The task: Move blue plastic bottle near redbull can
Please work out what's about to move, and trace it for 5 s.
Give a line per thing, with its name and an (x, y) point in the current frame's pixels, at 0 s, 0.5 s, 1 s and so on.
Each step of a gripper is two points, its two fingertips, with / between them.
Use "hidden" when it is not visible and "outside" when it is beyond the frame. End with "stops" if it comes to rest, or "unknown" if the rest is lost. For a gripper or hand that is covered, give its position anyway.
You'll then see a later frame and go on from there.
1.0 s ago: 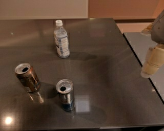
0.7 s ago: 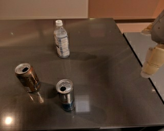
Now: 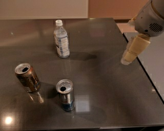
clear plastic bottle with blue and white label: (62, 40) (62, 40) (62, 40) (62, 40) (62, 40) (62, 40) (62, 40) (63, 39) (65, 37) (69, 38) (73, 43)
robot gripper: (124, 63)/(129, 23) (104, 53)/(111, 19) (84, 47)/(94, 18) (71, 44)/(83, 18) (61, 41)/(74, 18) (57, 42)/(69, 19) (56, 41)/(64, 24) (58, 38)/(61, 27) (60, 36)/(63, 25) (66, 38)/(68, 23) (70, 44)/(71, 27)

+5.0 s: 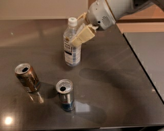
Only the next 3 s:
clear plastic bottle with blue and white label: (73, 43) (74, 53) (76, 62) (77, 68) (78, 73) (77, 75) (76, 74)
robot gripper: (70, 44)/(71, 27) (74, 55)/(71, 36) (77, 64)/(70, 46) (79, 70)/(71, 52) (80, 75)/(71, 58) (80, 77)/(70, 60) (78, 77)/(69, 60)

